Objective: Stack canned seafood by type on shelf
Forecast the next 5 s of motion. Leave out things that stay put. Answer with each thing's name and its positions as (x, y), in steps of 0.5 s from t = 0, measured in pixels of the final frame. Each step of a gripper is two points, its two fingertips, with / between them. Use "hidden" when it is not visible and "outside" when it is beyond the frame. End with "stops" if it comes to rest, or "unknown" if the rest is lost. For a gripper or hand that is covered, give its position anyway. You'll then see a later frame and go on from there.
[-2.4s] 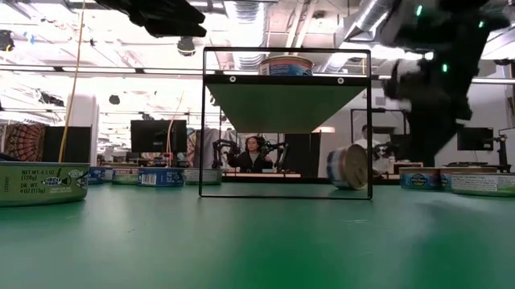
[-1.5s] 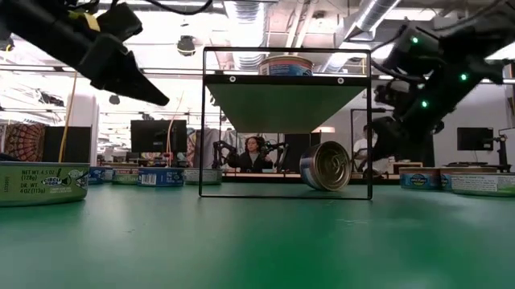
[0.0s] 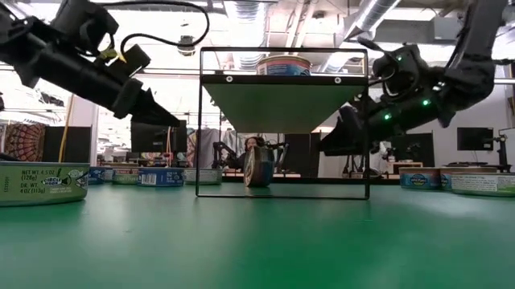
robot's left gripper: (176, 121)/(181, 124) (178, 125)/(184, 126) (197, 137)/(206, 142) (219, 147)/(226, 150) (226, 151)/(235, 156) (237, 147)/(244, 152) (246, 161)/(240, 161) (236, 155)/(241, 163) (230, 158)/(236, 164) (232, 152)/(239, 156) (239, 171)/(245, 178)
robot's right gripper: (315, 147)/(325, 153) (317, 162)/(329, 165) (318, 162)/(331, 165) (320, 147)/(331, 151) (321, 150)/(332, 155) (319, 146)/(330, 151) (318, 145)/(329, 151) (318, 146)/(329, 151) (317, 143)/(328, 149) stops

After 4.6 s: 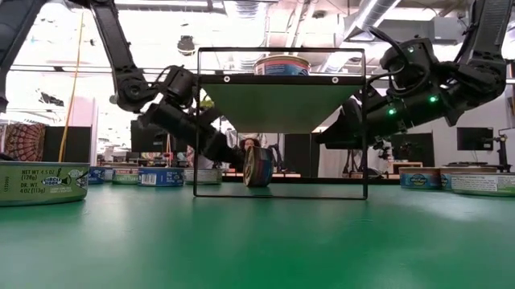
blue and pink salmon can: (258, 167) (260, 167) (265, 166) (270, 166) (271, 166) (271, 166) (272, 166) (272, 166) (271, 166) (259, 171) (244, 177)
black wire shelf: (281, 122) (277, 122) (275, 121) (283, 122) (300, 122) (315, 122) (317, 122) (324, 122) stops
blue and pink salmon can: (282, 70) (281, 69) (280, 69) (286, 68) (297, 67) (307, 67) (308, 67) (313, 68) stops
green light tuna can: (203, 177) (206, 174) (223, 167) (238, 170) (244, 177) (245, 177) (245, 177) (245, 177) (245, 177) hidden hidden
robot's left gripper: (233, 158)/(241, 163) (240, 172)/(246, 178) (248, 181)/(239, 178) (245, 174)/(241, 175) (248, 174)/(245, 174) (250, 174)/(250, 182) (250, 140)/(253, 142) (266, 128)/(271, 128) (267, 150)/(273, 152) (245, 159)/(246, 161) (234, 141)/(236, 142)
robot's right gripper: (316, 139)/(326, 145) (316, 140)/(326, 146) (316, 140)/(326, 145) (319, 152)/(328, 157) (327, 163)/(336, 164) (353, 150)/(362, 153) (358, 131)/(367, 136) (352, 125)/(361, 132) stops

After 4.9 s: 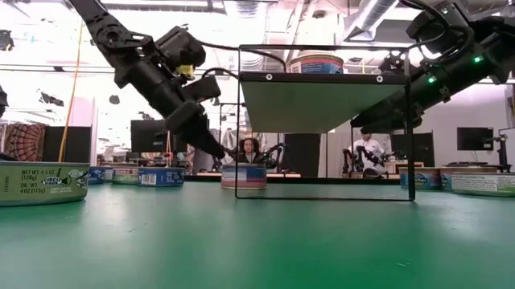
blue and pink salmon can: (244, 177) (245, 177) (201, 177) (166, 177) (160, 177) (164, 178) (185, 179) (205, 181) (209, 181) (209, 181) (226, 182)
robot's left gripper: (225, 151)/(225, 153) (239, 164)/(244, 170) (198, 167)/(195, 167) (180, 161)/(165, 159) (179, 138)/(157, 132) (163, 143)/(160, 152) (158, 174)/(152, 185) (172, 186)/(162, 196) (151, 156)/(123, 170) (183, 162)/(155, 168) (187, 181)/(159, 186)
robot's right gripper: (351, 123)/(360, 129) (351, 122)/(360, 129) (351, 122)/(360, 129) (378, 110)/(385, 120) (473, 114)/(467, 128) (455, 108)/(434, 137) (381, 112)/(376, 136) (352, 136)/(351, 159) (350, 135)/(345, 154) (314, 140)/(314, 154) (287, 185)/(293, 187)

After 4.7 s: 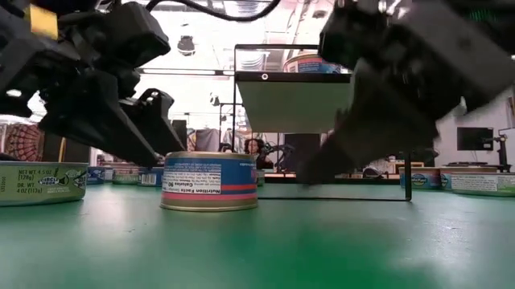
blue and pink salmon can: (209, 181) (237, 183) (263, 184) (286, 185) (300, 185) (286, 185) (263, 174) (250, 149) (247, 139) (244, 130) (259, 98)
robot's left gripper: (186, 161)/(157, 165) (195, 194)/(169, 201) (240, 200)/(229, 216) (247, 186)/(239, 201) (240, 169)/(229, 179) (246, 180)/(238, 181) (239, 187)/(225, 191) (243, 183)/(231, 188) (248, 178)/(239, 179) (244, 183)/(232, 184) (263, 160)/(257, 154)
robot's right gripper: (307, 178)/(307, 182) (293, 194)/(299, 194) (313, 204)/(312, 202) (297, 109)/(301, 127) (340, 93)/(334, 115) (358, 220)/(350, 207) (304, 185)/(301, 182) (272, 113)/(282, 128) (252, 88)/(265, 109) (247, 90)/(260, 110) (230, 60)/(244, 87)

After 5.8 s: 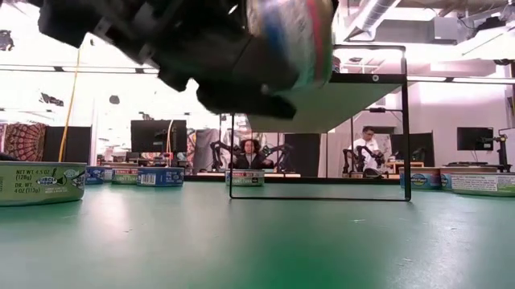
blue and pink salmon can: (290, 39) hidden hidden (304, 32) (309, 37) (328, 49) (350, 62) (419, 112) (501, 172) hidden hidden
blue and pink salmon can: (312, 68) (311, 68) (311, 68) (310, 68) (309, 70) (304, 71) (297, 72) stops
robot's left gripper: (302, 91)/(305, 57) outside (304, 26)/(311, 1) (294, 67)/(299, 48) (292, 64)/(294, 44) (284, 60)/(286, 40) (284, 56)/(284, 37) (281, 62)/(281, 45) (274, 60)/(273, 44) (272, 11)/outside outside
robot's right gripper: (221, 5)/(239, 37) outside outside/(274, 9) (272, 46)/(282, 56) (283, 35)/(291, 48) (292, 50)/(301, 62) (310, 18)/(316, 33) (359, 51)/(365, 62) (387, 60)/(394, 69) (451, 90)/(452, 98) outside

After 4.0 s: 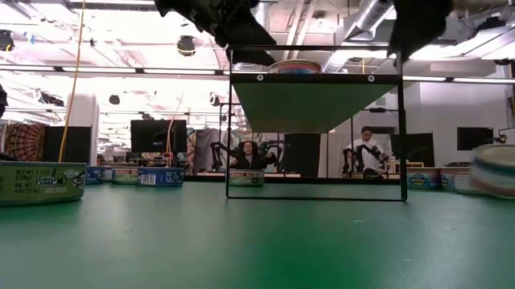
blue and pink salmon can: (501, 172) hidden hidden hidden (510, 188) (510, 189) (503, 189) (474, 191) (467, 185) (450, 167) (444, 187)
robot's left gripper: (274, 60)/(273, 44) (272, 11)/outside outside (313, 73)/(310, 81) (326, 69)/(329, 53) (370, 122)/(397, 115) (398, 147)/(440, 146) (389, 185)/(425, 196) (387, 188)/(424, 199) (378, 186)/(411, 199) (372, 184)/(399, 195)
robot's right gripper: (387, 60)/(394, 69) (451, 90)/(452, 98) outside outside outside outside outside outside outside/(485, 198) (469, 124)/(432, 141) (419, 106)/(400, 125)

